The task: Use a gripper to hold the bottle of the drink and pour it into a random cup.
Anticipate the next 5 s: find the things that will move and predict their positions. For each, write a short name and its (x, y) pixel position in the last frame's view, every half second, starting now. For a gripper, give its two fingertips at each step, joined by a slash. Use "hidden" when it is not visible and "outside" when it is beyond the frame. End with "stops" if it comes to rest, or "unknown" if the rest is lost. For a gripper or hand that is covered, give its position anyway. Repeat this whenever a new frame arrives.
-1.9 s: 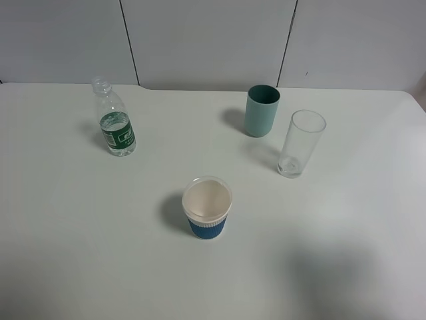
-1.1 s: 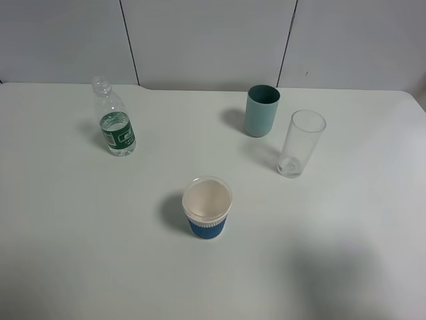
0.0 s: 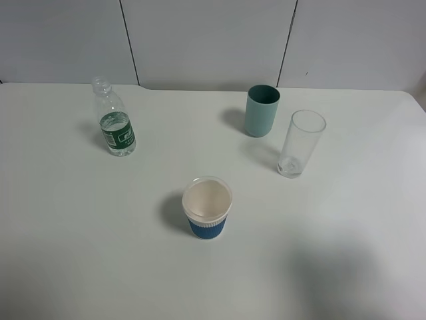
black robot gripper: outside outside outside outside outside outside (55, 145)/(27, 88) (83, 150)/(60, 100) (109, 151)/(91, 110) (124, 146)/(104, 111) (138, 139)/(114, 111)

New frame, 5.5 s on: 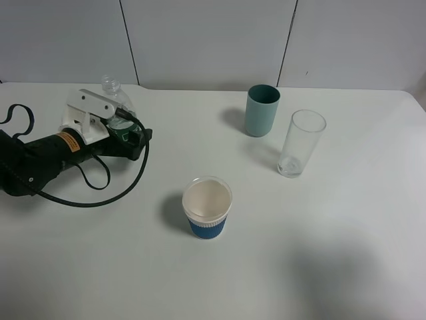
clear plastic bottle with green label: (122, 118) (123, 118) (128, 121) (127, 117) (116, 93) (89, 57) (98, 58) (118, 84) (127, 114) (123, 120) (124, 129)
black robot gripper: (152, 133)/(124, 111) (156, 131)/(127, 110) (148, 128)/(130, 116) (147, 126)/(130, 113) (133, 111)/(119, 91) (103, 79)/(90, 54) (103, 83)/(90, 52) (114, 105)/(105, 71) (121, 131)/(119, 97) (116, 135)/(116, 103) (118, 143)/(120, 113)

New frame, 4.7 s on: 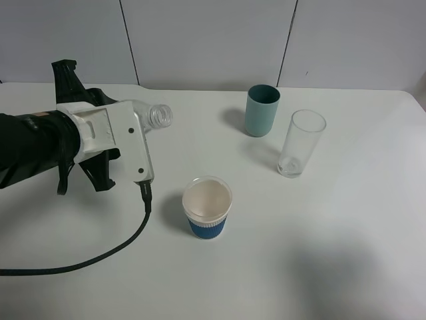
clear plastic bottle with green label: (118, 117) (127, 135) (135, 150) (137, 154) (144, 150) (149, 149) (151, 155) (151, 154) (154, 150) (157, 147) (160, 144)
black robot gripper: (112, 132)/(112, 101) (121, 149)/(124, 119) (127, 162)/(134, 133) (128, 166)/(135, 138) (134, 161)/(142, 133) (139, 159)/(147, 131) (140, 164)/(150, 136) (139, 162)/(150, 134) (142, 159)/(154, 132) (144, 155)/(158, 128) (147, 151)/(162, 125)

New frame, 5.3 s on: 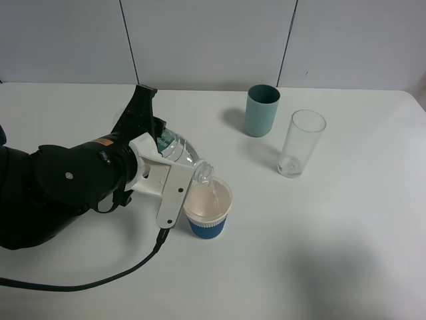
clear plastic bottle with green label: (162, 142) (161, 141) (159, 138) (158, 135) (156, 131) (155, 129) (156, 127) (156, 126) stops
black robot gripper: (148, 148)/(165, 123) (148, 147)/(165, 122) (146, 144)/(163, 119) (145, 142)/(162, 117) (142, 137)/(160, 112) (141, 135)/(159, 111) (142, 133)/(160, 108) (142, 130)/(160, 106) (141, 128)/(160, 104) stops

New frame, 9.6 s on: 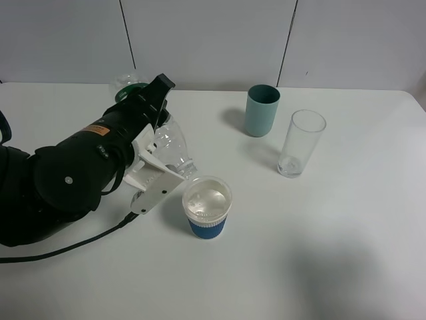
clear plastic bottle with green label: (155, 122) (157, 123) (161, 123) (165, 123) (167, 125) (170, 124) (169, 116) (170, 80) (142, 64) (116, 60) (106, 70)
black robot gripper: (140, 121)/(167, 103) (141, 122)/(169, 104) (146, 120)/(173, 103) (150, 119)/(179, 102) (151, 120)/(182, 105) (154, 119)/(185, 104) (157, 121)/(175, 94) (167, 100)/(159, 67) (157, 80)/(136, 54) (143, 75)/(116, 54) (132, 88)/(109, 68)

